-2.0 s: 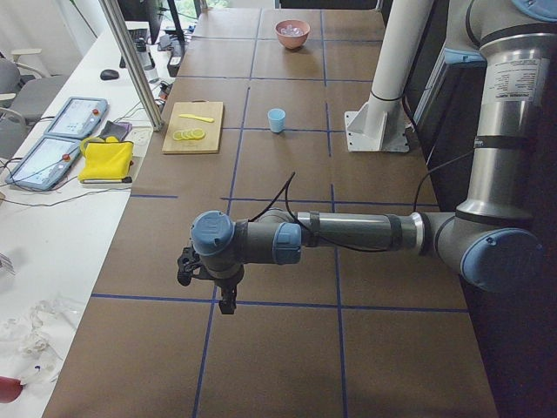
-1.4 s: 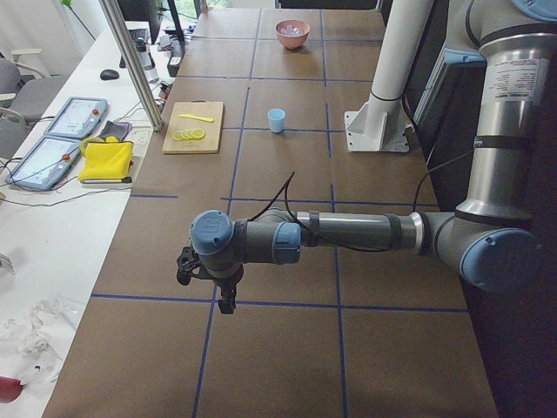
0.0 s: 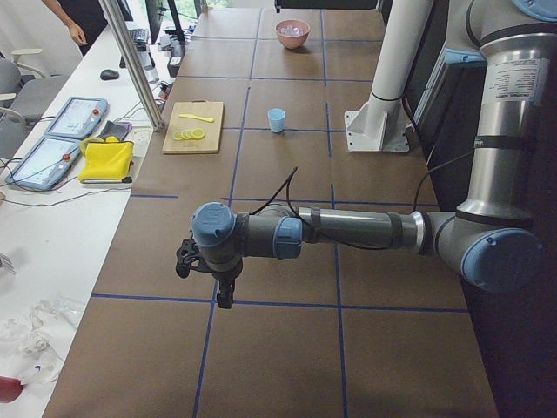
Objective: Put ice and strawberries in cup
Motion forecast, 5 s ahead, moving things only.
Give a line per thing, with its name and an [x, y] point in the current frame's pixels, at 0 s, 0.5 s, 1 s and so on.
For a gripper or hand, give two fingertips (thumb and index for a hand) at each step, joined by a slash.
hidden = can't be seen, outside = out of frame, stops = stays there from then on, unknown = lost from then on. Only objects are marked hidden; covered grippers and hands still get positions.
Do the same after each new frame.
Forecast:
clear ice cube: [285, 32] [285, 32] [285, 32] [285, 32] [285, 32] [285, 32] [285, 32] [280, 29] [274, 25] [269, 55] [268, 84]
human hand on the left: [85, 40]/[84, 45] [96, 65]/[101, 63] [101, 69]/[107, 69] [105, 70]/[112, 72] [108, 70]/[115, 74] stops
human hand on the right: outside [102, 33]/[107, 36] [106, 34]/[112, 35] [112, 36]/[118, 35] [117, 37]/[125, 35] [123, 38]/[131, 35] [129, 38]/[137, 36] stops
robot's right gripper: [277, 11]/[276, 5] [280, 21]/[279, 14] [283, 27]/[281, 21] [284, 29]/[282, 23] [285, 31]/[283, 26] [285, 31]/[284, 27] [284, 31]/[283, 28] [282, 29]/[281, 27] [275, 23]/[274, 21] [266, 47]/[266, 46] [269, 87]/[269, 85]

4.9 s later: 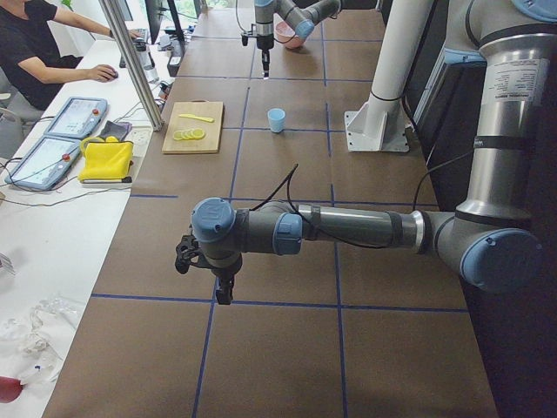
clear ice cube: [265, 77] [275, 103] hidden hidden hidden hidden hidden hidden hidden hidden hidden
human hand on the left: [111, 70]/[118, 74] [111, 70]/[118, 74] [111, 70]/[118, 74] [111, 70]/[118, 74] [111, 70]/[118, 74] [111, 70]/[118, 74] [111, 70]/[118, 74] [111, 70]/[118, 74] [111, 70]/[118, 74] [108, 69]/[116, 73] [92, 61]/[100, 66]
human hand on the right: [132, 38]/[142, 36] [132, 38]/[142, 36] [132, 38]/[142, 36] [132, 38]/[142, 36] [132, 38]/[142, 36] [132, 38]/[142, 36] [132, 38]/[142, 36] [132, 38]/[141, 36] [131, 38]/[139, 34] [126, 38]/[134, 35] [101, 46]/[109, 45]
robot's right gripper: [267, 77]/[266, 75] [275, 105]/[275, 103] [278, 111]/[278, 109] [278, 111]/[278, 109] [277, 113]/[277, 105] [277, 111]/[277, 100] [271, 94]/[272, 83] [267, 60]/[266, 49] [272, 34]/[268, 23] [281, 22]/[275, 12] [284, 18]/[277, 10]

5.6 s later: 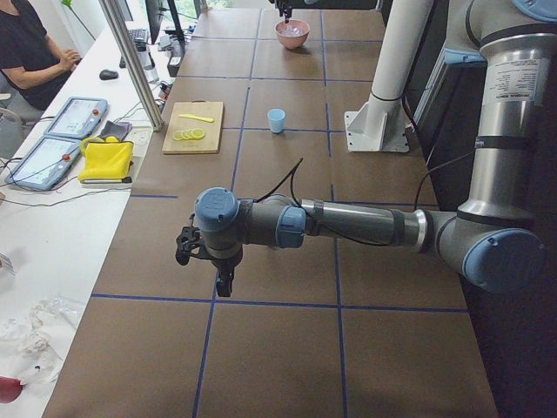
clear ice cube: [292, 30] [292, 30] [292, 30] [292, 30] [292, 30] [292, 30] [292, 30] [292, 30] [290, 28] [283, 23] [268, 28]
robot's right gripper: [286, 21]/[281, 15] [288, 22]/[283, 17] [290, 25]/[285, 20] [292, 26]/[287, 20] [293, 26]/[287, 21] [293, 27]/[288, 22] [293, 27]/[288, 23] [292, 27]/[289, 24] [291, 26]/[289, 24] [283, 20]/[281, 18] [268, 27]/[267, 25]

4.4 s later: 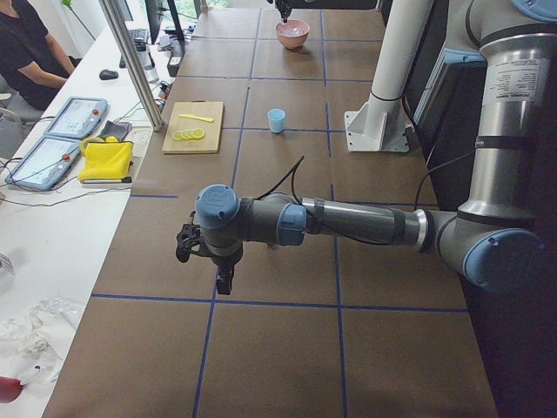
clear ice cube: [285, 23] [270, 27] [269, 53] [270, 82] [272, 98] [274, 105] [277, 111] [277, 111] hidden hidden hidden
robot's right gripper: [285, 21]/[283, 19] [270, 24]/[268, 22] [267, 53]/[266, 51] [269, 84]/[269, 82] [273, 101]/[273, 98] [276, 109]/[276, 106] [278, 110]/[277, 107] [278, 111]/[277, 106] [277, 111]/[277, 103] [276, 111]/[277, 100] [272, 101]/[274, 90]

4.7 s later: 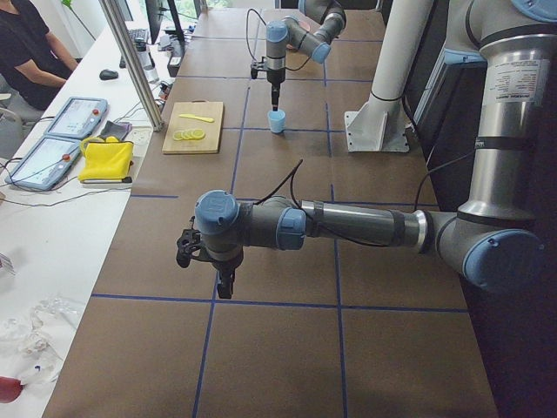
robot's right gripper: [275, 110]/[277, 99] [273, 83]/[272, 73] [278, 42]/[275, 33] [290, 19]/[283, 12] [297, 20]/[289, 15] [299, 25]/[291, 20] [299, 27]/[292, 23] [299, 30]/[293, 26] stops

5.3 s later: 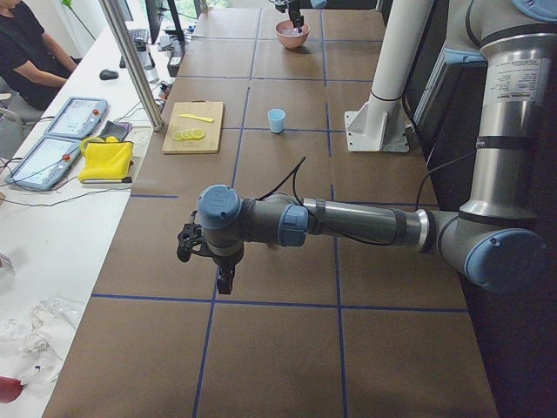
clear ice cube: [298, 31] [298, 31] [298, 31] [296, 31] [285, 34] [274, 36] [268, 55] [265, 87] [267, 104] [272, 112] [273, 112]
human hand on the left: outside outside outside outside outside [24, 13]/[20, 5] [23, 13]/[19, 4] [20, 12]/[17, 2] [20, 11]/[18, 1] [20, 12]/[17, 3] [15, 19]/[10, 10]
robot's right gripper: [300, 30]/[296, 27] [299, 31]/[295, 28] [299, 31]/[296, 28] [298, 29]/[296, 28] [292, 23]/[290, 22] [276, 27]/[275, 26] [265, 53]/[264, 52] [265, 86]/[265, 84] [267, 105]/[267, 103] [272, 111]/[272, 108] [273, 112]/[274, 109]

